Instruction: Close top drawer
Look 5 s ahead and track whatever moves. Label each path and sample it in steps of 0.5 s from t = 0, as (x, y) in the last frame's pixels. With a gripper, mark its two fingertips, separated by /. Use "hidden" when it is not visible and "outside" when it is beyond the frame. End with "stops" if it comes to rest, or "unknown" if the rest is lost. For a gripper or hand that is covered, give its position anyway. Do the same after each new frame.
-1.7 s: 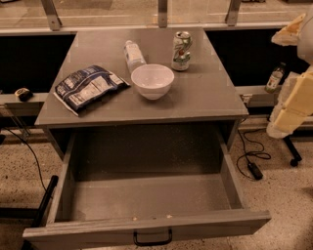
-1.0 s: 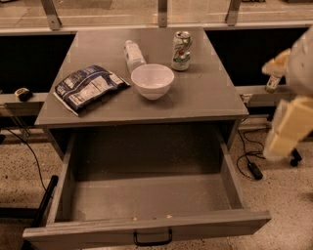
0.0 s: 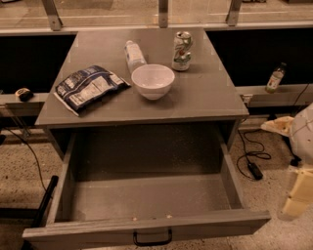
gray drawer with black handle: (148, 188) (148, 188) (148, 188) (148, 188) (148, 188) (148, 188) (148, 188) (148, 188) (148, 186) (148, 183) (148, 180)
robot gripper with yellow fingers: (262, 126)/(284, 216) (254, 143)/(275, 235) (247, 156)/(268, 243) (239, 167)/(262, 244) (226, 186)/(250, 240) (224, 214)/(231, 232) (219, 227)/(220, 233) (212, 231)/(213, 237) (208, 229)/(209, 235) (204, 226)/(206, 232) (202, 223)/(202, 229)

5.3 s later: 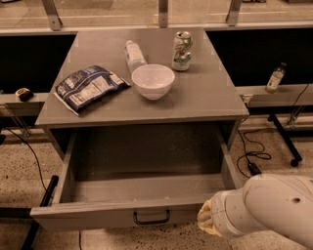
gray drawer with black handle: (148, 177) (148, 177) (147, 176) (147, 174) (147, 172) (147, 169) (147, 164) (147, 163) (147, 161) (147, 158) (147, 156)
robot gripper with yellow fingers: (198, 218)/(199, 224) (198, 217)/(198, 223) (197, 214)/(197, 220) (196, 209)/(196, 215) (195, 204)/(194, 210) (194, 199)/(193, 205) (192, 192)/(191, 197) (192, 189)/(191, 194) (195, 187)/(194, 192) (192, 183)/(191, 189) (189, 180)/(188, 185)

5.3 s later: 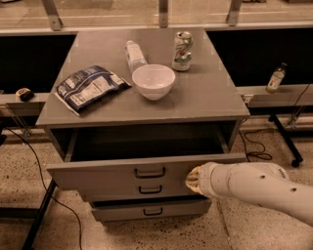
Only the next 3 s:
gray drawer with black handle: (147, 155) (147, 153) (146, 151) (146, 149) (146, 147) stops
robot gripper with yellow fingers: (187, 178)/(186, 183) (188, 172)/(187, 177) (188, 166)/(187, 172) (187, 162)/(186, 167) (187, 158)/(186, 163) (186, 154)/(185, 159) (187, 153)/(186, 158)

